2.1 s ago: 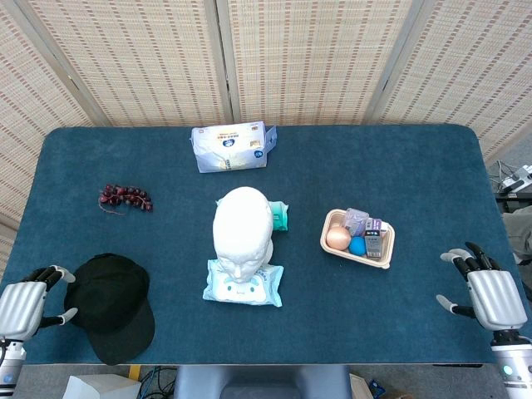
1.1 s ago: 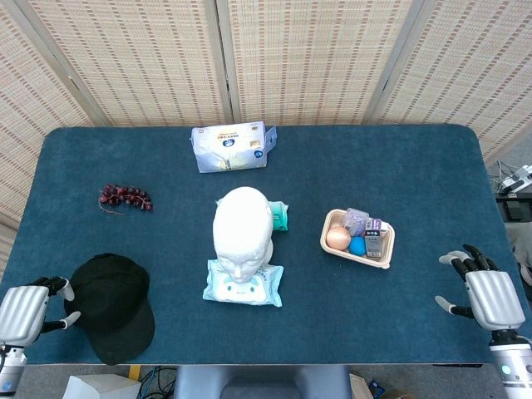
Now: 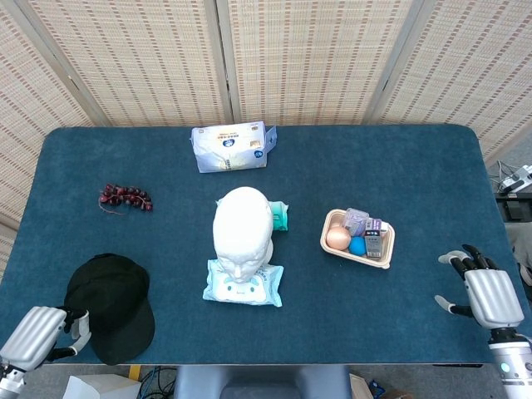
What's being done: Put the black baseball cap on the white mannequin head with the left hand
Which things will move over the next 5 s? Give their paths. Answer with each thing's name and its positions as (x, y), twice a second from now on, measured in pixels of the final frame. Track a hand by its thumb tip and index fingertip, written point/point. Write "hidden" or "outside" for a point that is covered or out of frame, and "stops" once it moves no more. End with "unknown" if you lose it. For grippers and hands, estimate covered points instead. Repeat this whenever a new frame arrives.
black baseball cap: (111, 307) (111, 307) (111, 307) (111, 306) (107, 297) (106, 287) (102, 276) (101, 267) stops
left robot hand: (89, 334)/(85, 334) (104, 350)/(100, 348) (113, 355)/(108, 353) (113, 350)/(109, 349) (107, 339)/(103, 337) (102, 329)/(98, 328) (99, 320)/(95, 318) (97, 312)/(94, 311) (97, 307)/(93, 306) stops

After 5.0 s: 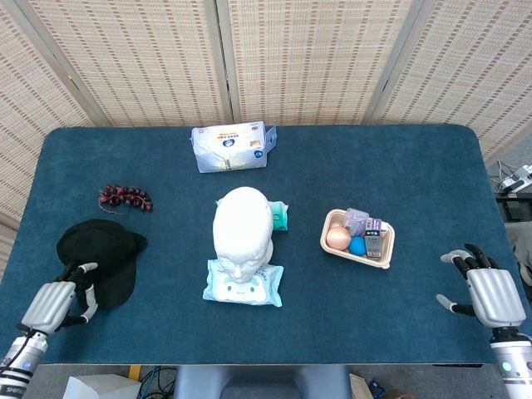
black baseball cap: (101, 263) (101, 263) (101, 263) (101, 263) (101, 262) (100, 261) (99, 259) (100, 253) (101, 248) (102, 244) (102, 242)
left robot hand: (96, 304)/(91, 303) (98, 310)/(97, 298) (108, 320)/(114, 286) (108, 318)/(114, 284) (108, 315)/(113, 285) (106, 311)/(110, 284) (105, 305)/(105, 282) (105, 298)/(102, 278) (105, 291)/(101, 275) (105, 284)/(102, 272) (104, 281)/(101, 270)

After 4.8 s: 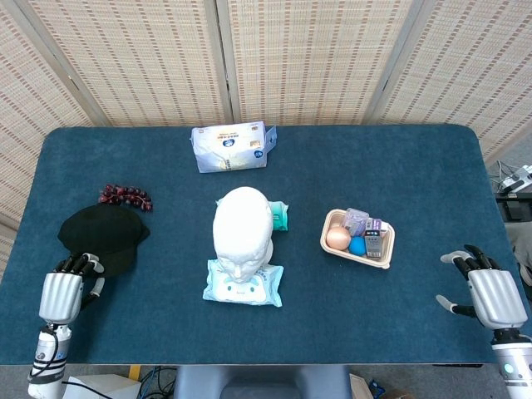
black baseball cap: (102, 241) (102, 243) (103, 242) (102, 241) (100, 240) (95, 239) (90, 236) (86, 233) (84, 229) (85, 213) (97, 201)
left robot hand: (102, 279)/(101, 271) (106, 283)/(101, 269) (107, 281)/(103, 270) (105, 279)/(103, 273) (104, 278)/(101, 272) (102, 276)/(99, 271) (98, 271)/(94, 267) (91, 266)/(88, 261) (85, 259)/(81, 255) (80, 248)/(74, 243) (84, 241)/(78, 235)

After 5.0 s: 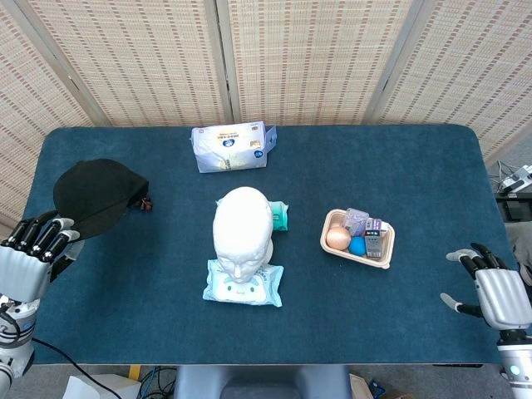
black baseball cap: (97, 201) (106, 195) (117, 192) (130, 186) (143, 183) (161, 186) (183, 190) (194, 196) (203, 198) (211, 201) (220, 206)
left robot hand: (84, 241)/(78, 235) (92, 237)/(87, 231) (103, 232)/(99, 225) (115, 227)/(110, 221) (126, 224)/(122, 219) (141, 231)/(137, 224) (162, 237)/(159, 229) (185, 246)/(182, 240) (203, 250)/(201, 243) (215, 256)/(216, 249) (225, 262)/(227, 254)
right robot hand: (441, 294)/(447, 257) (442, 294)/(448, 257) (444, 293)/(450, 255) (444, 293)/(451, 255) (446, 293)/(452, 255) (446, 293)/(454, 254) (448, 292)/(455, 254) (449, 291)/(457, 254) (450, 291)/(459, 253) (452, 290)/(461, 252) (454, 289)/(463, 251)

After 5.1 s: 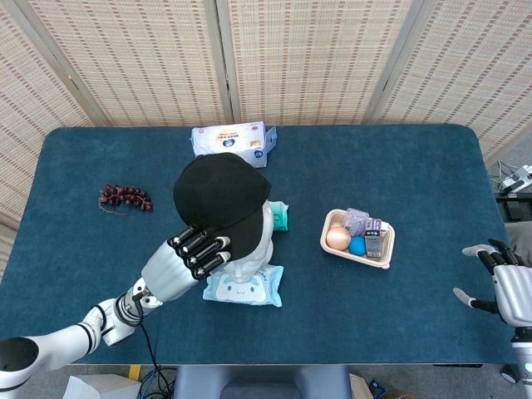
black baseball cap: (222, 207) (224, 211) (228, 215) (231, 220) (234, 225) (240, 231) (240, 234) (240, 232) (240, 232) (238, 233) (238, 239)
left robot hand: (227, 263)/(229, 255) (234, 270)/(236, 262) (238, 272)/(240, 265) (241, 280)/(243, 273) (241, 287)/(244, 280) (244, 294)/(248, 287) (245, 297)/(249, 291) (239, 296)/(245, 287) (235, 296)/(240, 286) (228, 296)/(234, 287) (226, 302)/(236, 292)

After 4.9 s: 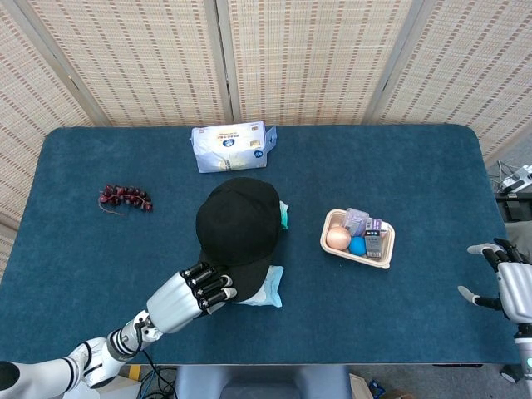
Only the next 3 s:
left robot hand: (226, 302)/(235, 293) (226, 303)/(240, 290) (228, 303)/(244, 287) (225, 303)/(241, 284) (202, 299)/(215, 277) (182, 299)/(194, 274) (138, 297)/(145, 266)

